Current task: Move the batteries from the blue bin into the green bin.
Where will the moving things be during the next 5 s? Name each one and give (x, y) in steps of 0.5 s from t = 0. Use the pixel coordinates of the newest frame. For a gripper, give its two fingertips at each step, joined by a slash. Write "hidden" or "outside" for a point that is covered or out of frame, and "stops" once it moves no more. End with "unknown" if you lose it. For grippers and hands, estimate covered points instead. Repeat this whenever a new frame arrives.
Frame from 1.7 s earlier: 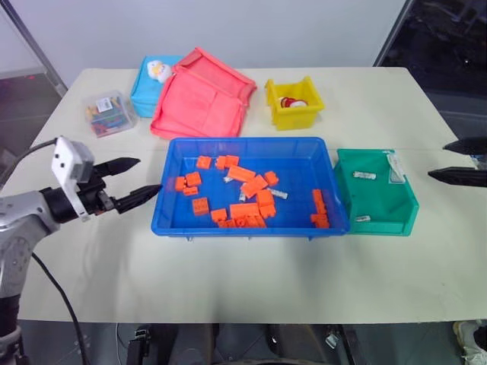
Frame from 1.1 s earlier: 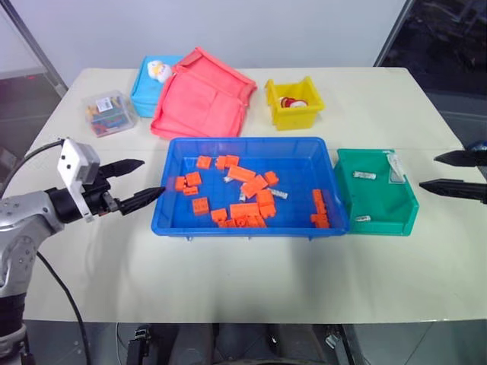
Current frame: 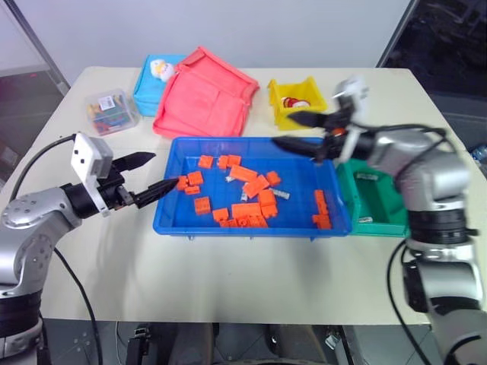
white battery: (231, 176) (231, 176) (231, 176) (231, 176) (230, 176) (231, 175) (231, 174) (231, 174) (228, 176) (230, 165) (261, 141)
long orange brick: (243, 174) (242, 174) (241, 174) (239, 161) (250, 150) (272, 159) (273, 158) (274, 157) stops
left gripper: (156, 154)/(179, 179) (162, 162)/(185, 187) (168, 170)/(191, 195) (166, 168)/(190, 193) (165, 166)/(190, 190) (167, 161)/(192, 186) (164, 159)/(191, 183) (162, 156)/(189, 180) (160, 154)/(188, 178) (162, 151)/(190, 175) (175, 146)/(201, 174)
right gripper: (286, 116)/(271, 140) (265, 139)/(251, 163) (243, 163)/(231, 187) (243, 155)/(234, 172) (256, 145)/(247, 158) (275, 144)/(259, 163) (256, 152)/(241, 174) (237, 160)/(224, 185) (228, 169)/(220, 186) (231, 161)/(227, 168) (261, 138)/(258, 145)

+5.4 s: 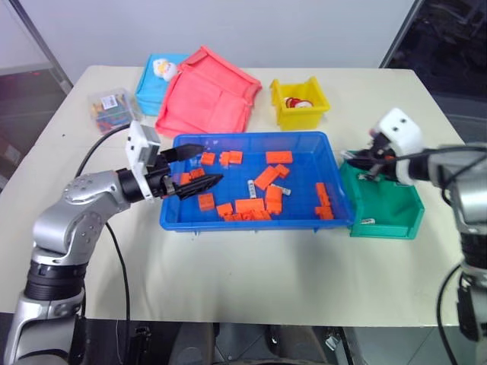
white battery: (350, 157) (381, 167) (367, 188) hidden (371, 190) stops
white battery: (252, 189) (251, 189) (247, 189) (253, 189) (248, 189) (244, 189) (242, 188) (255, 175) (332, 140) (377, 180) (363, 213)
square orange brick: (274, 195) (273, 195) (269, 194) (275, 195) (274, 199) (279, 202) (284, 204) stops
left gripper: (205, 148)/(224, 176) (205, 151)/(223, 178) (202, 156)/(219, 184) (187, 162)/(205, 192) (186, 163)/(208, 190) (185, 163)/(208, 189) (185, 163)/(208, 188) (186, 161)/(210, 187) (197, 159)/(218, 186) (202, 163)/(221, 189) (203, 166)/(222, 192)
right gripper: (350, 154)/(345, 160) (380, 153)/(371, 163) (347, 113)/(321, 139) (256, 171)/(237, 191) (253, 185)/(235, 204) (247, 186)/(232, 200) (240, 184)/(232, 193) (254, 170)/(249, 177) (332, 137)/(325, 143) (382, 167)/(369, 176) (364, 157)/(337, 175)

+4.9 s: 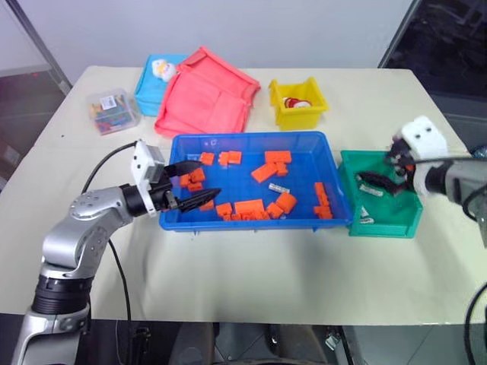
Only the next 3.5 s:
white battery: (279, 189) (281, 189) (278, 189) (276, 189) (274, 188) (274, 187) (276, 183) (346, 146)
square orange brick: (286, 202) (288, 203) (294, 202) (300, 200) (303, 200) (304, 199) (304, 199) (309, 200)
left gripper: (202, 163)/(221, 189) (208, 174)/(224, 204) (207, 172)/(226, 202) (207, 169)/(227, 199) (205, 166)/(226, 196) (202, 163)/(224, 191) (202, 162)/(224, 190) (213, 153)/(231, 183)
right gripper: (384, 157)/(356, 175) (284, 156)/(263, 176) (280, 167)/(266, 182) (277, 179)/(269, 188) (276, 180)/(267, 192) (279, 173)/(264, 192) (279, 177)/(271, 186) (348, 143)/(341, 149)

